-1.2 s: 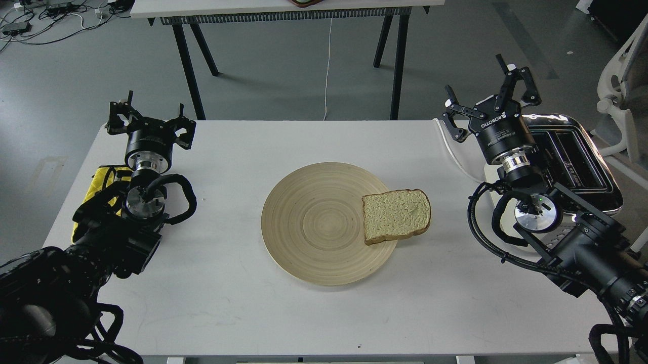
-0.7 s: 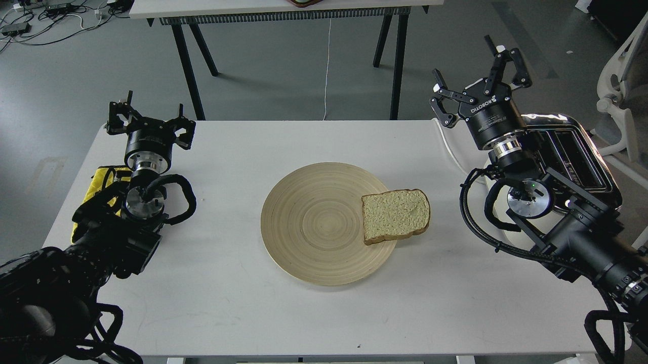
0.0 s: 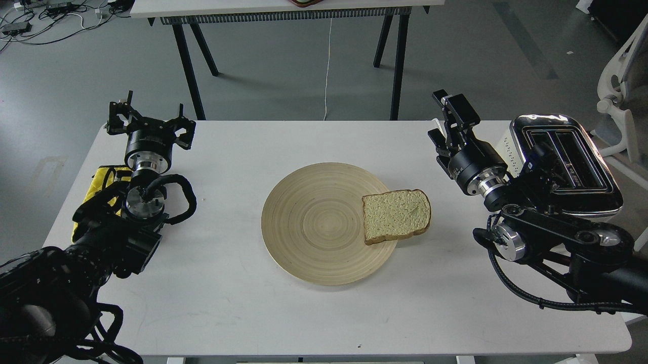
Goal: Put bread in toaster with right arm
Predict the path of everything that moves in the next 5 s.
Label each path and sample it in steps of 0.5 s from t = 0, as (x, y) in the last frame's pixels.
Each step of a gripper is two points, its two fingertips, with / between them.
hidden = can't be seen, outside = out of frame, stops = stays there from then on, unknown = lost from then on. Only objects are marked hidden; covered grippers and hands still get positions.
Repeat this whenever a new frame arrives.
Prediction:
slice of bread: (396, 215) (396, 215) (396, 215) (398, 210) (403, 195) (416, 173) (547, 112) (638, 94) (634, 130) (606, 131) (592, 135)
robot's right gripper: (440, 98)/(435, 132) (440, 158)/(446, 186) (435, 200)/(446, 226) (412, 207)/(416, 217) (413, 212)/(413, 212) (436, 169)/(436, 169) (573, 96)/(573, 96) outside outside (635, 118)/(635, 118) (612, 121)/(612, 121)

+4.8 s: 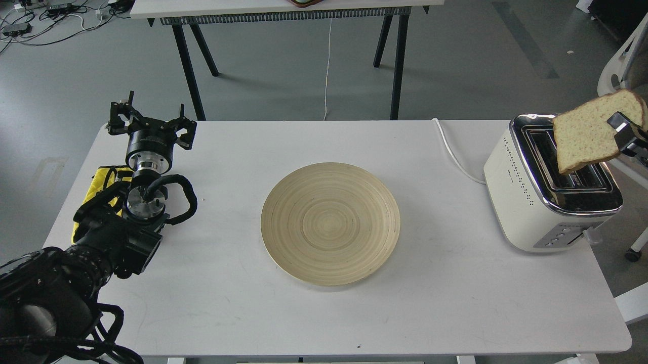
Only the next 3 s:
slice of bread: (597, 131) (583, 142) (571, 155) (563, 157) (557, 158) hidden (557, 158)
robot's right gripper: (621, 119)/(621, 119) (603, 132)/(604, 132) (590, 141)/(606, 146) (604, 90)/(631, 104) (634, 9)/(623, 52) (506, 16)/(488, 58) (443, 56)/(415, 94)

